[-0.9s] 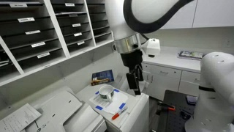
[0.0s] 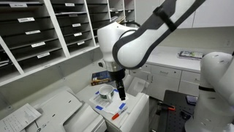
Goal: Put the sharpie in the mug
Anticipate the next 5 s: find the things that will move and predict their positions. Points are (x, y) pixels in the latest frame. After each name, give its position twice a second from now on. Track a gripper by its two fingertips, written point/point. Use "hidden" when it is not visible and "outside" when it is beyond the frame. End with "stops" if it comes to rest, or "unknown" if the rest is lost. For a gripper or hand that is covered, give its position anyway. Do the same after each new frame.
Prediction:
sharpie with orange cap: (120, 113) (120, 113) (120, 113) (120, 113) (120, 113) (117, 112) (115, 114) (110, 110) (107, 103) (105, 95) (103, 88)
gripper: (120, 88)/(123, 99) (114, 98)/(120, 108) (115, 101)/(121, 110) (114, 105)/(121, 114) (114, 110)/(119, 116) (113, 113)/(115, 115) (113, 116)/(115, 118) (107, 111)/(109, 113) (101, 102)/(103, 104) (100, 93)/(101, 95) (98, 87)/(100, 89)

